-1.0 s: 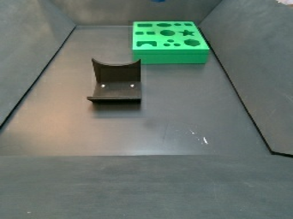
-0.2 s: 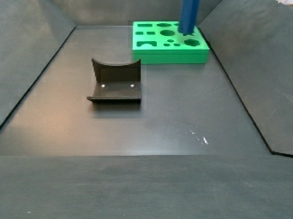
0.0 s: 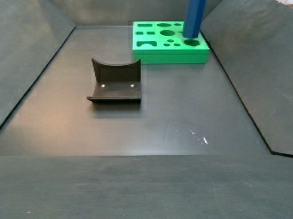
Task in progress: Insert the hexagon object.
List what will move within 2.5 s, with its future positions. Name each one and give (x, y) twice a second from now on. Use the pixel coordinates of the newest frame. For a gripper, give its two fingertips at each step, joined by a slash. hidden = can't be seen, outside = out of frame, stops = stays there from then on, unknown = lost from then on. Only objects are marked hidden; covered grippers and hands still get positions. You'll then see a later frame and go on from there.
blue hexagonal peg: (195, 18) (198, 21) stops
robot gripper: outside outside (192, 3)/(213, 4) (193, 3)/(213, 4) (194, 5)/(214, 6) (192, 12)/(211, 13)

